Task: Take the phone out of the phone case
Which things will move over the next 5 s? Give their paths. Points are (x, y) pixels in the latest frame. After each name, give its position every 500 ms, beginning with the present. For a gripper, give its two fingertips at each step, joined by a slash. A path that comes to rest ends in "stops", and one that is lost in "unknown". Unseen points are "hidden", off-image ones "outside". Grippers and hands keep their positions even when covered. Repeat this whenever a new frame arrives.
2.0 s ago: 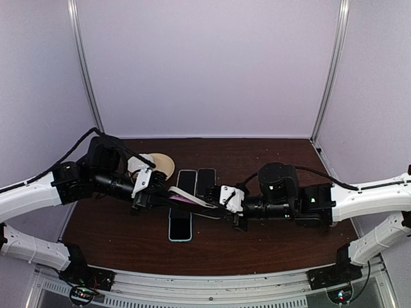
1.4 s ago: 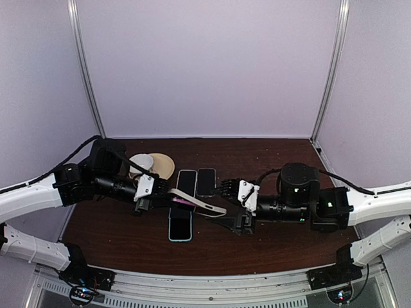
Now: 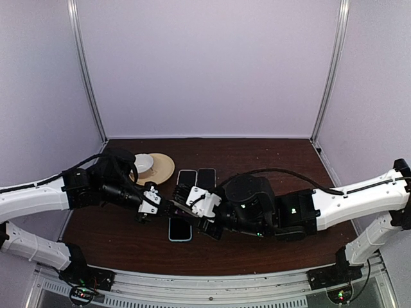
purple phone: (191, 216) (189, 214) hidden hidden hidden hidden hidden (187, 212) (187, 210) (187, 206) (188, 205)
white phone case: (195, 215) hidden hidden hidden hidden hidden hidden (193, 213) (194, 212) (221, 207) (260, 185)
robot's left gripper: (179, 211)/(178, 214) (178, 211)/(178, 213) (177, 210)/(176, 213) (175, 212)/(174, 215) (173, 212)/(173, 215) (173, 211)/(172, 214) (174, 209)/(173, 212) (174, 208)/(173, 211) (174, 208)/(173, 211) (172, 205)/(171, 207) (172, 201)/(171, 204)
robot's right gripper: (181, 216)/(188, 200) (176, 207)/(182, 196) (177, 206)/(179, 200) (176, 209)/(178, 203) (175, 207)/(176, 204) (175, 207)/(176, 205) (179, 207)/(180, 205) (182, 207)/(183, 205) (187, 208)/(188, 206) (217, 202)/(217, 201) (264, 161)/(264, 161)

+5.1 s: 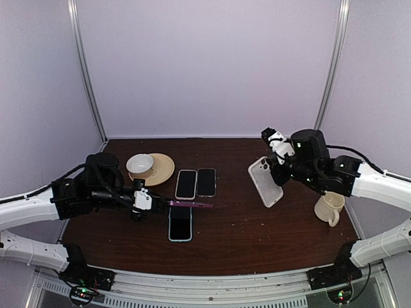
purple phone: (188, 205) (188, 205) (188, 205) (188, 204) (190, 192) (191, 166) (195, 174) (195, 172) (196, 169) stops
white phone case: (265, 182) (281, 187) (283, 194) (282, 196) (282, 196) (282, 196) hidden (282, 196) hidden hidden hidden
robot's left gripper: (172, 201)/(171, 204) (172, 201)/(171, 204) (172, 202)/(171, 204) (172, 201)/(172, 204) (173, 190)/(173, 193) (180, 162)/(181, 164) (191, 172)/(193, 173) (189, 168)/(191, 169) (189, 165)/(191, 166) stops
robot's right gripper: (268, 161)/(268, 161) (284, 168)/(284, 168) (287, 177)/(287, 177) (279, 174)/(289, 170) (256, 163)/(275, 147) (231, 183)/(248, 157) (203, 199)/(216, 167) (190, 191)/(206, 162) (192, 179)/(211, 153) (188, 187)/(204, 161) (192, 183)/(204, 163)

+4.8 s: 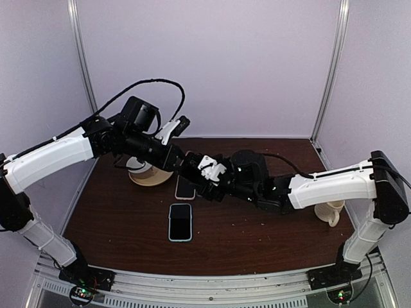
purple phone: (196, 169) (197, 169) (214, 167) (245, 164) (254, 176) (262, 189) (270, 200) stops
robot's left gripper: (189, 165)/(190, 165) (185, 161)/(190, 162) (174, 149)/(186, 153) (154, 139)/(175, 150) (147, 134)/(169, 146) (147, 134)/(169, 147) (147, 134)/(169, 147) (148, 136)/(170, 149) (148, 136)/(170, 149) (141, 153)/(165, 162) (136, 188)/(163, 191)
robot's right gripper: (191, 184)/(204, 163) (193, 183)/(205, 164) (209, 182)/(224, 165) (237, 181)/(256, 168) (263, 191)/(282, 183) (263, 202)/(280, 195) (263, 205)/(279, 198) (263, 205)/(279, 197) (261, 203)/(280, 194) (263, 179)/(286, 173) (266, 181)/(291, 176)

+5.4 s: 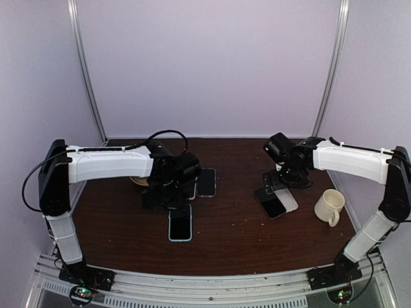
phone in light blue case: (180, 223) (180, 223) (181, 214) (182, 204) (183, 193) (183, 164) (187, 169) (189, 177) (191, 180) stops
robot's left gripper: (152, 208)/(180, 211) (165, 221)/(192, 219) (167, 227)/(194, 226) (171, 227)/(190, 226) (171, 197)/(189, 206) (168, 158)/(181, 178) (176, 160)/(183, 185) (179, 168)/(184, 193) (181, 171)/(186, 195) stops
robot's right gripper: (269, 188)/(293, 183) (270, 189)/(295, 184) (270, 189)/(295, 183) (271, 190)/(295, 184) (268, 181)/(292, 177) (253, 164)/(272, 163) (228, 164)/(243, 164) (208, 173)/(222, 173) (199, 174)/(209, 174) (199, 179)/(206, 178) (201, 183)/(202, 183)

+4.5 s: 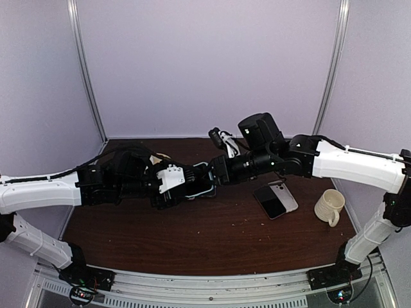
phone in light blue case: (191, 182) (191, 182) (191, 182) (196, 189) (213, 182) (212, 192) (211, 202) (209, 212) (208, 214) (206, 217) (205, 218)
robot's left gripper: (181, 172)/(186, 196) (181, 173)/(186, 197) (181, 172)/(187, 200) (179, 161)/(187, 194) (176, 162)/(184, 195) (178, 175)/(178, 211) (180, 197)/(175, 224) (183, 209)/(178, 229) (183, 214)/(178, 227) (182, 218)/(177, 231) (182, 222)/(178, 232)
robot's right gripper: (199, 179)/(206, 179) (201, 183)/(202, 183) (200, 183)/(201, 183) (208, 187)/(209, 187) (225, 183)/(226, 182) (233, 188)/(234, 186) (233, 208)/(233, 206) (228, 211)/(228, 209) (226, 214)/(226, 213) stops

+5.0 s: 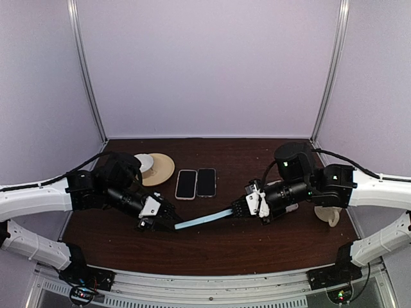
phone in light blue case: (205, 218) (205, 219) (202, 222) (199, 227) (200, 231) (203, 234) (205, 238) (212, 226) (208, 224) (203, 226) (199, 232)
robot's left gripper: (182, 222)/(178, 232) (182, 224)/(179, 233) (181, 228)/(177, 236) (178, 236)/(174, 244) (177, 239)/(173, 246) (175, 244)/(170, 251) (181, 222)/(171, 244) (182, 213)/(174, 235) (182, 222)/(175, 238) (180, 230)/(177, 237) (176, 238)/(173, 244)
robot's right gripper: (224, 215)/(224, 214) (224, 215)/(223, 213) (222, 217)/(221, 215) (218, 222)/(217, 221) (217, 225)/(216, 223) (215, 231)/(214, 229) (224, 230)/(223, 228) (233, 221)/(232, 220) (227, 220)/(226, 218) (222, 221)/(221, 219) (218, 228)/(217, 226)

